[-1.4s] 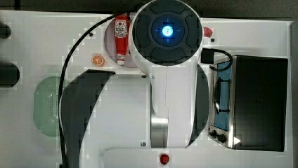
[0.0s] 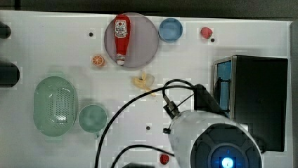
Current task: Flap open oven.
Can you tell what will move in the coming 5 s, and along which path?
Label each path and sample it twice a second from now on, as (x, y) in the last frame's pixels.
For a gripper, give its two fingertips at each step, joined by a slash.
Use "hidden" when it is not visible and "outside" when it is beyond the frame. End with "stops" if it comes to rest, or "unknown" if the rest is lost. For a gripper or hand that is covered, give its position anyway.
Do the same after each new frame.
toaster oven door with blue cover: (222, 95) (222, 95) (222, 95) (222, 95) (222, 95) (221, 95) (215, 95) (201, 94) (197, 94) (197, 94) hidden
gripper: (185, 127)/(179, 118) (217, 107)/(209, 103) (237, 105)/(229, 103) (234, 103)/(226, 102) (228, 101)/(220, 101) (227, 100)/(220, 100) (208, 94)/(200, 95) (186, 95)/(180, 96) (181, 97)/(175, 98) (174, 92)/(168, 91) (162, 71)/(155, 66)

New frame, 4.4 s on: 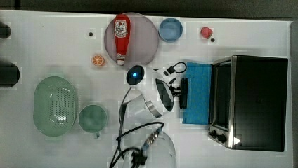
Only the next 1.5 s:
gripper: (177, 94)/(171, 94) (162, 76)/(155, 71) (175, 84)/(166, 76) (178, 87)/(171, 77)

